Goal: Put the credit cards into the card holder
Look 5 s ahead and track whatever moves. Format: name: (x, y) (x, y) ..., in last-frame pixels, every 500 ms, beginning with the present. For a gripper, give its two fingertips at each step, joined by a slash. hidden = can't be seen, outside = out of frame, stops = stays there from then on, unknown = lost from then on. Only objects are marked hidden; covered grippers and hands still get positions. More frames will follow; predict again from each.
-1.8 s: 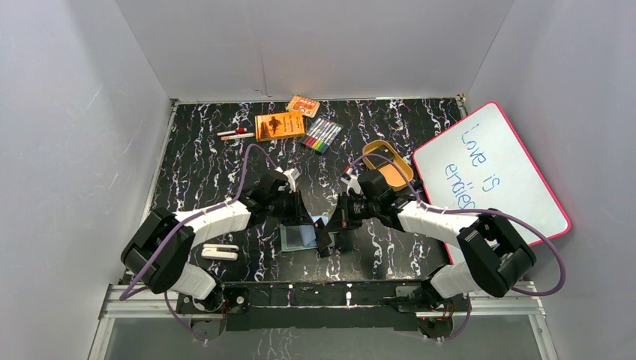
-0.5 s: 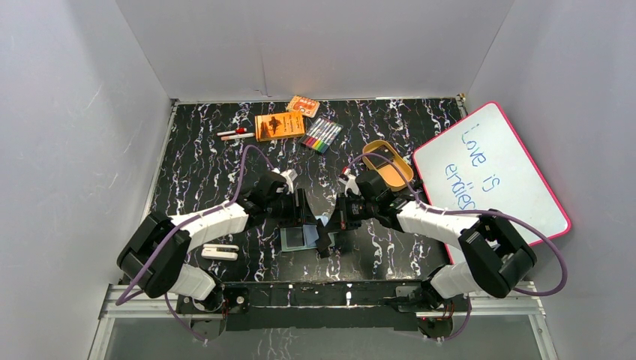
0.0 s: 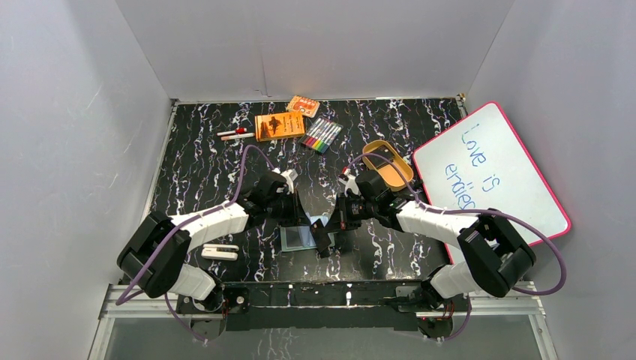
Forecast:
black credit card: (320, 236) (324, 233) (318, 235) (317, 236) (318, 237) (318, 237) (314, 234) (309, 233) (306, 233) stops
robot's left gripper: (309, 223)/(311, 223) (306, 222)/(308, 222) (301, 223)/(303, 223) (296, 225)/(298, 225) (290, 225)/(292, 224) (298, 221)/(300, 221) (291, 231)/(293, 231) (286, 231)/(288, 230) (276, 229)/(288, 225) (270, 239)/(283, 234) (273, 238)/(285, 233)
robot's right gripper: (324, 230)/(324, 230) (328, 228)/(328, 228) (321, 231)/(321, 231) (322, 232)/(322, 232) (322, 232)/(322, 232) (322, 232)/(322, 232) (319, 230)/(319, 230) (313, 228)/(313, 228) (312, 229)/(312, 229) (307, 228)/(307, 228) (306, 229)/(306, 229)

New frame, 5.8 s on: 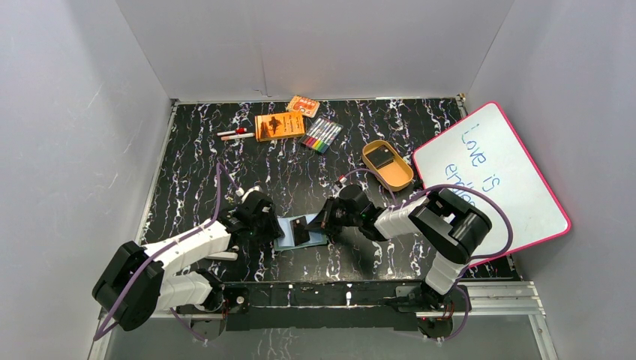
black credit card: (300, 231) (300, 231) (299, 231) (296, 232) (292, 233) stops
robot's left gripper: (273, 238)/(283, 234) (273, 238)/(283, 234) (273, 239)/(283, 234) (273, 239)/(283, 235) (273, 239)/(283, 235) (274, 239)/(283, 235) (275, 240)/(282, 236) (267, 236)/(281, 230) (254, 230)/(277, 220) (251, 231)/(273, 219) (255, 238)/(277, 227)
robot's right gripper: (306, 227)/(306, 227) (307, 227)/(307, 227) (307, 227)/(307, 227) (302, 230)/(302, 230) (294, 232)/(294, 232) (291, 233)/(298, 236) (289, 236)/(295, 238) (285, 223)/(306, 223) (310, 211)/(336, 206) (320, 226)/(339, 222) (327, 233)/(335, 232)

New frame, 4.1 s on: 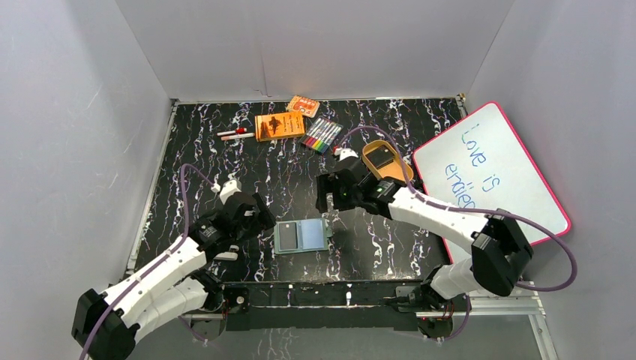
robot's left gripper: (251, 229)/(274, 217) (251, 232)/(273, 220) (258, 239)/(279, 228) (273, 243)/(289, 235) (276, 237)/(289, 231) (282, 237)/(283, 236) (275, 235)/(277, 234) (267, 231)/(269, 230) (266, 221)/(269, 220) (278, 215)/(281, 214) (289, 227)/(291, 226)
robot's right gripper: (317, 206)/(342, 202) (321, 229)/(337, 226) (329, 233)/(334, 232) (331, 225)/(331, 225) (324, 219)/(324, 219) (308, 220)/(308, 220) (287, 233)/(299, 228) (301, 219)/(314, 213) (306, 234)/(311, 233) (299, 237)/(305, 235) (296, 238)/(306, 234)

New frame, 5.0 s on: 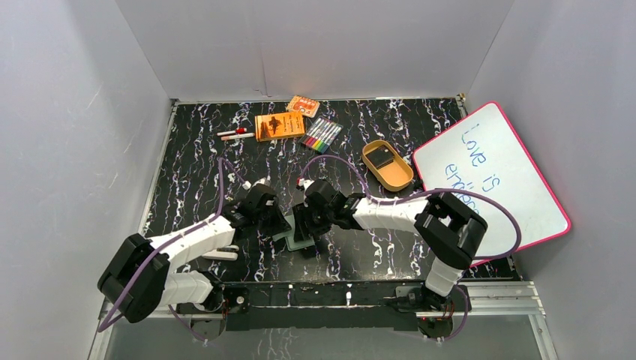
green card holder: (299, 232) (300, 232) (300, 233) (301, 233) (301, 233) (302, 232) (303, 231) (303, 231) (303, 223) (306, 177) (320, 126)
robot's left gripper: (288, 227)/(290, 226) (283, 234)/(284, 233) (275, 233)/(277, 232) (292, 223)/(294, 222) (290, 234)/(292, 233) (292, 233)/(294, 232) (293, 232)/(295, 231) (294, 232)/(295, 231) (294, 232)/(295, 231) (270, 182)/(287, 172) (263, 138)/(280, 123)
robot's right gripper: (295, 238)/(307, 234) (297, 235)/(315, 231) (307, 230)/(320, 228) (304, 229)/(317, 226) (304, 227)/(320, 224) (308, 228)/(325, 226) (306, 234)/(319, 234) (306, 235)/(312, 235) (308, 237)/(308, 237) (311, 184)/(312, 184) (328, 131)/(329, 131)

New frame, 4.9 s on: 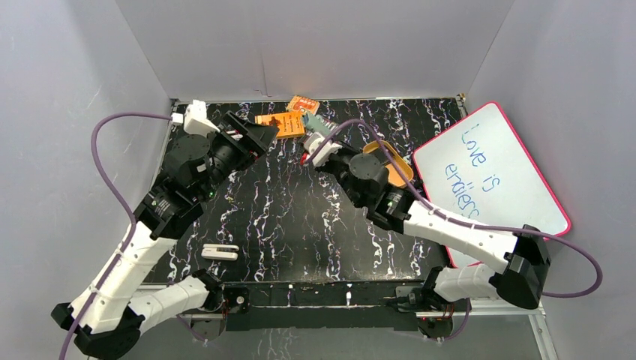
green card holder: (320, 127) (317, 121) (314, 119) (307, 122) (297, 126) (290, 154) (293, 196) (298, 208) (300, 201) (302, 185) (305, 169)
robot's left gripper: (260, 141)/(277, 127) (283, 124)/(299, 114) (296, 133)/(310, 125) (305, 127)/(312, 122) (304, 126)/(307, 124) (276, 148)/(280, 150) (291, 199)/(291, 205) (294, 206)/(294, 212) (297, 197)/(297, 203) (297, 182)/(298, 206) (290, 169)/(294, 191)
robot's right gripper: (328, 136)/(329, 135) (324, 122)/(325, 122) (326, 121)/(326, 121) (322, 125)/(322, 124) (315, 143)/(326, 124) (316, 180)/(333, 148) (322, 213)/(319, 181) (321, 222)/(313, 195) (313, 212)/(309, 199) (309, 201)/(309, 201) (315, 180)/(315, 179)

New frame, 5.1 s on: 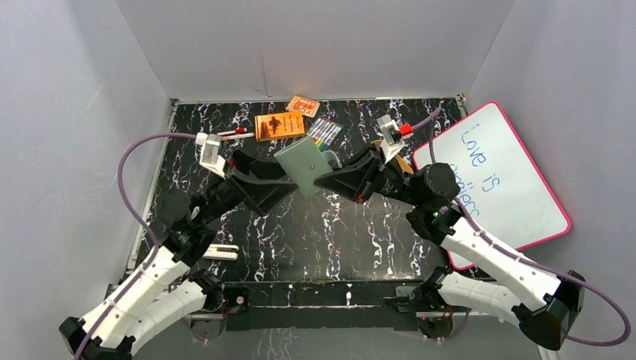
green card holder: (305, 165) (309, 156) (308, 152) (296, 155) (288, 166) (285, 172) (284, 173) (283, 173) (285, 172) (294, 166) (295, 164)
robot's left gripper: (295, 165)/(297, 182) (305, 157)/(305, 164) (310, 158)/(310, 160) (293, 157)/(294, 159) (286, 174)/(288, 175) (284, 179)/(286, 179) (282, 179)/(284, 180) (282, 179)/(284, 180) (282, 178)/(285, 179) (291, 170)/(294, 171) (292, 169)/(295, 169)
robot's right gripper: (315, 176)/(315, 175) (317, 164)/(317, 163) (317, 164)/(317, 163) (327, 175)/(335, 160) (317, 161)/(328, 154) (315, 163)/(322, 160) (314, 166)/(317, 164) stops

